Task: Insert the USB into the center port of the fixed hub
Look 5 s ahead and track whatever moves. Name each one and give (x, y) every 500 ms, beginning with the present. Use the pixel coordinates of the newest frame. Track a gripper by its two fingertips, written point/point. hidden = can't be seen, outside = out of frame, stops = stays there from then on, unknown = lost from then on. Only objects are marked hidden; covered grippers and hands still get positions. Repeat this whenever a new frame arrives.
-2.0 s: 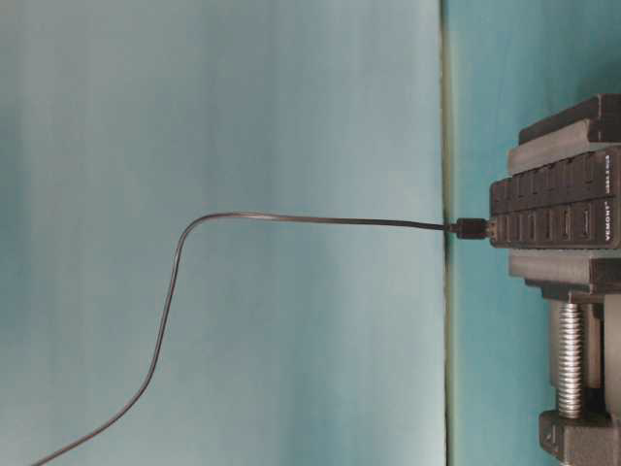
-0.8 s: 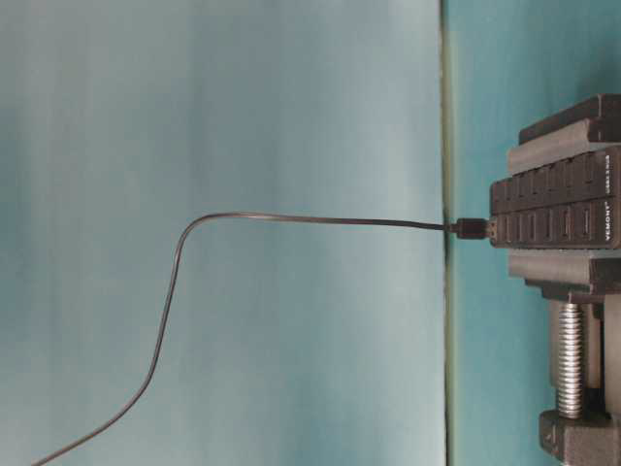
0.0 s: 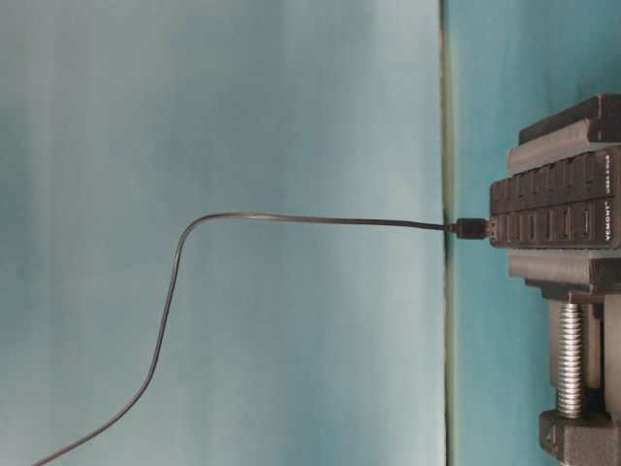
black USB plug with cable: (473, 228) (473, 228) (473, 228) (473, 228) (473, 228) (473, 228) (473, 228) (473, 230) (473, 231) (471, 232) (460, 234)
robot's right gripper: outside (325, 47)/(324, 47) (378, 131)/(378, 131) (415, 182)/(415, 182) (446, 203)/(446, 203) (448, 207)/(444, 207) (462, 231)/(421, 225) (474, 249)/(434, 242) (478, 244)/(455, 240) (463, 247)/(456, 245) (464, 247)/(457, 245)

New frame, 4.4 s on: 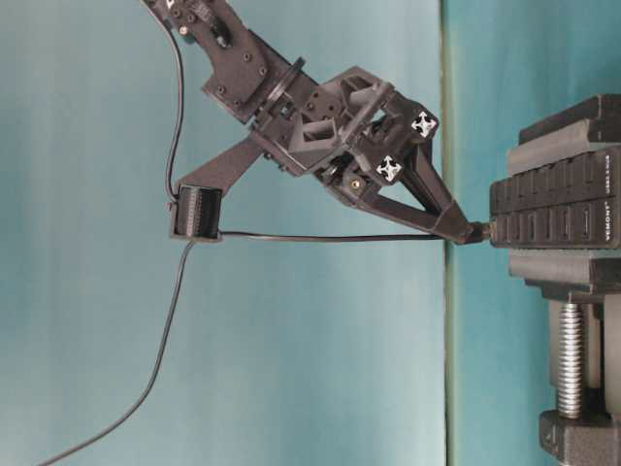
black USB plug with cable: (473, 232) (462, 234) (452, 235) (439, 235) (424, 232) (397, 232) (414, 230) (441, 228) (468, 226) (489, 228) (501, 229)
robot's right gripper: (464, 247)/(456, 246) (464, 247)/(457, 246) (444, 249)/(437, 247) (426, 248)/(420, 246) (410, 245)/(404, 244) (376, 243)/(371, 242) (391, 236)/(385, 236) (413, 242)/(407, 241) (453, 238)/(446, 238) (469, 242)/(462, 241) (489, 242)/(481, 242)

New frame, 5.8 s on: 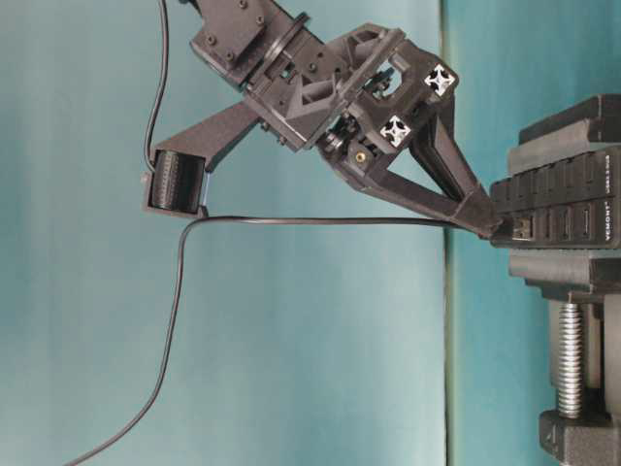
robot's right gripper: (497, 236)/(490, 236) (501, 230)/(493, 230) (489, 234)/(481, 234) (496, 236)/(488, 236) (504, 236)/(496, 236) (509, 238)/(501, 238) (520, 229)/(512, 229) (532, 221)/(523, 221) (540, 220)/(531, 220) (531, 231)/(520, 231) (551, 230)/(502, 229)

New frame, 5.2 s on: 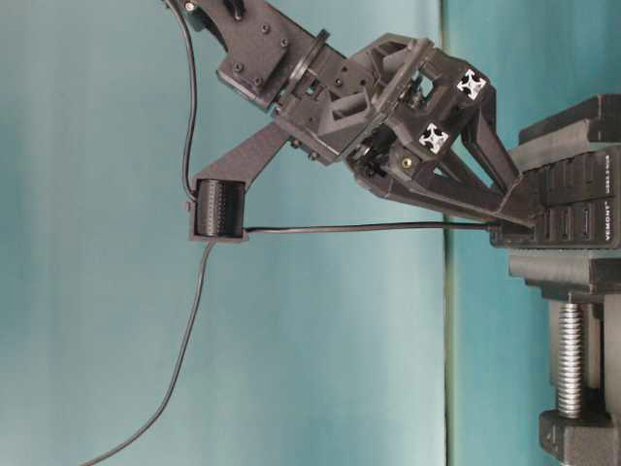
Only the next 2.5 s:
robot's right gripper: (552, 229)/(503, 229) (494, 238)/(454, 234) (442, 189)/(410, 192) (413, 122)/(384, 138) (390, 83)/(365, 105) (382, 76)/(357, 100)

